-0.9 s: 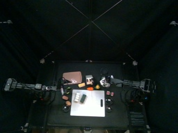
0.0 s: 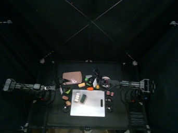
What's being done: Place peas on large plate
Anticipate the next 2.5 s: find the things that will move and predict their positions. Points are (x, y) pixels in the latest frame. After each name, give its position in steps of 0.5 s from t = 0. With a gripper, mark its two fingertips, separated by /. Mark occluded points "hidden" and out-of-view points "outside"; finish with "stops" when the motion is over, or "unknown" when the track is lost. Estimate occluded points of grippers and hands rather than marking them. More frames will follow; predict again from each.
green toy peas: (87, 79) (80, 76) (76, 74) (76, 75) stops
left gripper: (70, 81)/(69, 89) (68, 81)/(66, 90) (66, 80)/(65, 91) stops
right gripper: (86, 81)/(87, 78) (79, 78)/(80, 75) (74, 76)/(76, 73) (74, 77)/(76, 74) (74, 77)/(76, 73) (73, 78)/(76, 73)

